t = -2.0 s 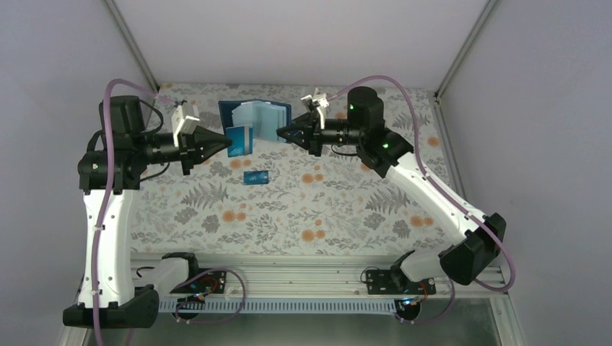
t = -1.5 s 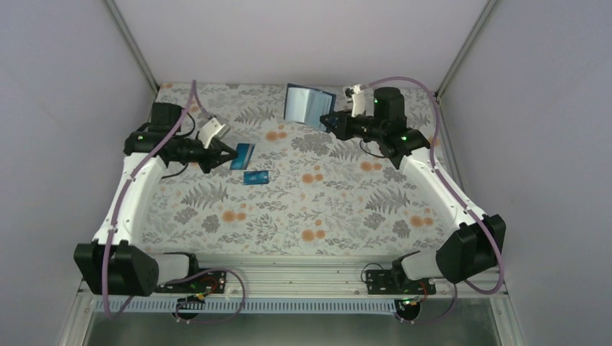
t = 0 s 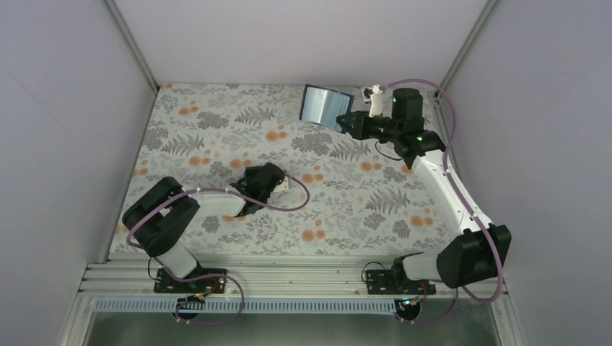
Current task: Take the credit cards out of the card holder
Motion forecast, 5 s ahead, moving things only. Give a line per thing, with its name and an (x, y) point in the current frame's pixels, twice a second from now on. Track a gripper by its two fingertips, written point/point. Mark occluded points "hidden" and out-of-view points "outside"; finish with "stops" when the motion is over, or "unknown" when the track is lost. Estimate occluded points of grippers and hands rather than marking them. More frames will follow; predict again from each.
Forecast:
blue card holder: (326, 108) (327, 110) (327, 110) (320, 114) (298, 132) (291, 142) (290, 147) (290, 146) (288, 144) (282, 146) (274, 153)
green credit card: hidden hidden hidden hidden hidden hidden hidden (306, 147) (302, 145) (295, 145) (288, 149)
robot's left gripper: (259, 170)/(259, 171) (258, 175)/(258, 176) (258, 177)/(259, 186) (276, 161)/(280, 187) (271, 123)/(284, 151) (270, 133)/(279, 160) (271, 131)/(275, 156) (282, 144)/(282, 146) (280, 144)/(280, 149) (278, 137)/(280, 149) (273, 143)/(273, 146)
robot's right gripper: (338, 119)/(340, 119) (340, 121)/(341, 120) (340, 120)/(341, 120) (336, 124)/(337, 124) (313, 143)/(314, 142) (308, 158)/(308, 156) (312, 161)/(312, 159) (304, 149)/(305, 145) (293, 143)/(294, 140) (280, 154)/(281, 151) (294, 154)/(298, 142)

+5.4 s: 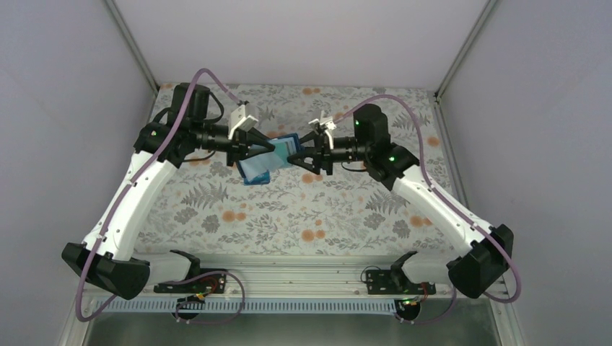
blue card holder: (269, 158) (276, 149) (285, 138) (294, 127) (270, 132) (265, 139) (263, 143) (273, 139) (272, 147) stops
green credit card: (282, 152) hidden hidden hidden (277, 135) (274, 142) (273, 146) (285, 144) stops
robot's left gripper: (273, 144)/(273, 147) (263, 127)/(270, 144) (231, 109)/(247, 124) (255, 125)/(261, 136) (260, 132)/(265, 142) (261, 141)/(262, 145) (260, 148)/(260, 150) (250, 131)/(256, 149) (253, 134)/(257, 156) (255, 148)/(255, 149) (254, 147)/(254, 149)
robot's right gripper: (288, 159)/(290, 148) (288, 155)/(288, 153) (303, 137)/(305, 135) (306, 134)/(309, 133) (281, 142)/(282, 140) (279, 149)/(279, 146) (278, 151)/(279, 149) (291, 150)/(292, 147) (293, 155)/(293, 152) (294, 159)/(296, 146) (296, 155)/(300, 139)

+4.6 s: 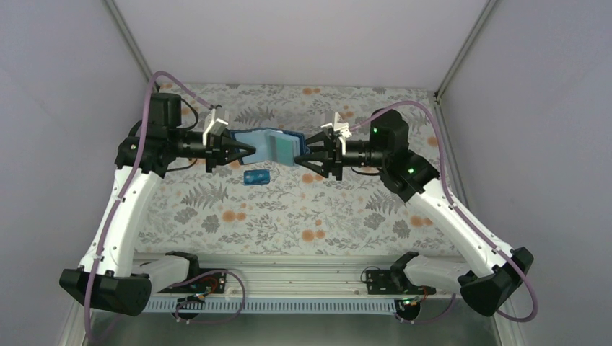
green credit card: (285, 149) (285, 148) (286, 148) (286, 147) (286, 147) (284, 146) (277, 144) (261, 147) stops
robot's left gripper: (254, 147)/(254, 149) (254, 147)/(254, 149) (254, 148)/(254, 150) (254, 148)/(254, 150) (254, 148)/(254, 150) (254, 148)/(254, 150) (254, 148)/(254, 150) (254, 148)/(254, 150) (251, 137)/(255, 155) (244, 129)/(252, 154) (249, 137)/(251, 156)
robot's right gripper: (296, 159)/(298, 146) (294, 155)/(298, 138) (290, 155)/(295, 138) (295, 153)/(301, 135) (297, 152)/(304, 134) (296, 149)/(303, 131) (289, 149)/(295, 132) (276, 154)/(279, 143) (273, 147)/(274, 144) (286, 143)/(288, 141) (282, 150)/(283, 147)

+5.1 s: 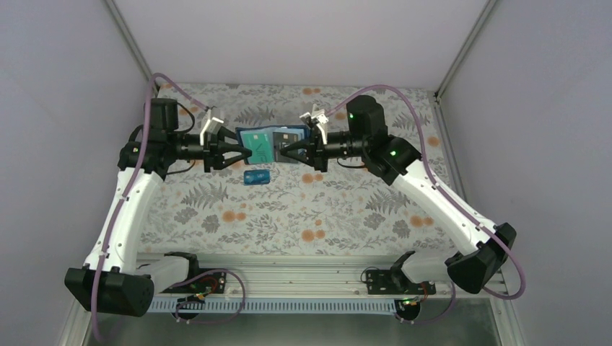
blue card holder: (273, 144) (270, 139) (259, 125) (261, 131) (265, 135) (266, 139) (265, 141) stops
green credit card: (257, 146) (255, 141) (247, 126) (250, 133) (253, 140) (254, 145) (255, 147) stops
robot's left gripper: (249, 143)/(250, 152) (250, 147)/(250, 149) (231, 129)/(232, 131) (235, 132)/(236, 133) (247, 146)/(247, 148) (247, 150)/(248, 151) (248, 151)/(248, 153) stops
robot's right gripper: (281, 152)/(282, 149) (282, 151)/(285, 142) (318, 121)/(337, 117) (260, 147)/(265, 138) (262, 151)/(265, 142) (268, 147)/(269, 142) (266, 151)/(266, 150) (268, 152)/(268, 151) (270, 154)/(270, 149) (270, 151)/(270, 147) (270, 149)/(271, 144)

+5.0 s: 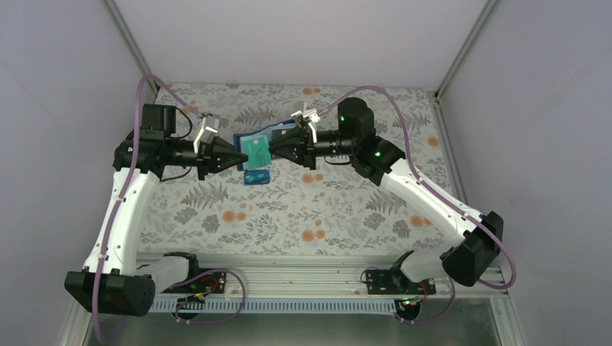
blue card holder: (266, 144) (265, 144) (266, 146) (266, 147) (264, 138) (254, 125) (242, 118) stops
green credit card: (257, 151) (255, 151) (257, 152) (259, 153) (282, 142) (309, 134) (292, 171) (265, 196) (260, 207) (260, 209) (256, 212)
robot's left gripper: (247, 155)/(247, 157) (247, 155)/(246, 157) (247, 156)/(246, 158) (247, 154)/(246, 159) (243, 147)/(243, 149) (233, 132)/(234, 133) (227, 127)/(228, 128) stops
robot's right gripper: (270, 148)/(271, 144) (265, 149)/(266, 145) (264, 153)/(264, 152) (269, 151)/(269, 150) (286, 142)/(286, 141) (318, 125)/(319, 124) (298, 165)/(298, 164) (262, 195)/(262, 194) (259, 209)/(259, 208) (259, 208)/(259, 207) (255, 212)/(254, 211)

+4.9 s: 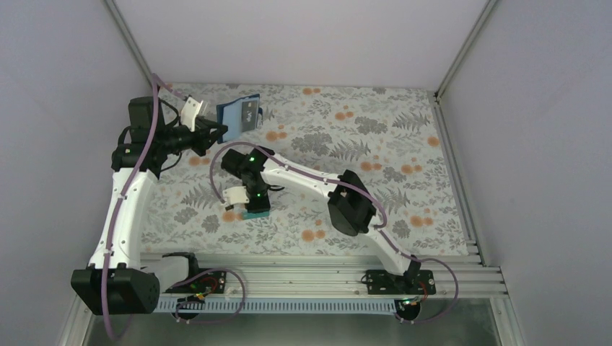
blue card holder: (239, 118) (239, 118) (239, 118) (239, 118) (245, 122) (252, 126) (257, 131) (259, 134) (271, 126) (279, 115) (240, 133)
robot's left gripper: (224, 126)/(226, 127) (225, 127)/(226, 128) (224, 127)/(225, 127) (224, 127)/(225, 128) (224, 127)/(225, 127) (231, 131)/(232, 132) (236, 139)/(237, 140) (237, 142)/(237, 143) (229, 129)/(235, 137) (223, 124)/(230, 130) (237, 133)/(239, 137)
robot's right gripper: (255, 212)/(254, 211) (257, 216)/(257, 214) (255, 212)/(255, 207) (257, 207)/(257, 199) (257, 193)/(258, 180) (273, 178)/(277, 149) (280, 136)/(295, 110) (274, 142)/(277, 131) (278, 138)/(279, 135) (299, 127)/(301, 126) (252, 141)/(254, 139)

